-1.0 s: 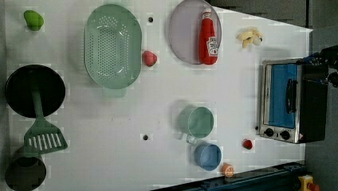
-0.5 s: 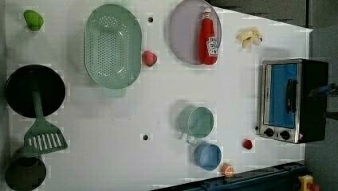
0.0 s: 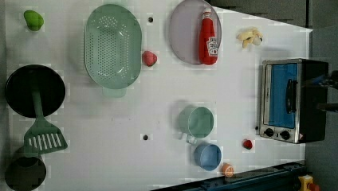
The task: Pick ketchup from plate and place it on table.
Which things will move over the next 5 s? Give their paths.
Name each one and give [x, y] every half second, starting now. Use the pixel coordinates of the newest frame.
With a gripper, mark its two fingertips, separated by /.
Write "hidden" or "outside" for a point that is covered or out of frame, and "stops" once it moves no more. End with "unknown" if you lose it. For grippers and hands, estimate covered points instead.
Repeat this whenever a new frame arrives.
red ketchup bottle: [208, 39] [208, 39] [208, 39] [208, 39] [208, 39] [208, 39] [209, 38] [219, 37] [248, 41] [262, 55] [263, 79]
black robot gripper: [303, 83]/[317, 107] [279, 73]/[287, 92] [244, 65]/[261, 77] [229, 57]/[246, 66] [215, 50]/[232, 55] [202, 44]/[219, 49] [197, 43]/[213, 46] [207, 42]/[222, 45] [234, 45]/[250, 48] [248, 58]/[263, 61] [249, 80]/[264, 83]

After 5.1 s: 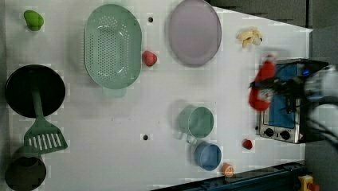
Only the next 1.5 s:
red ketchup bottle: [263, 84] [234, 99] [221, 99] [217, 95]
black robot gripper: [249, 85]/[264, 89] [222, 101]/[237, 103] [218, 96]/[233, 102] [249, 70]/[264, 79]

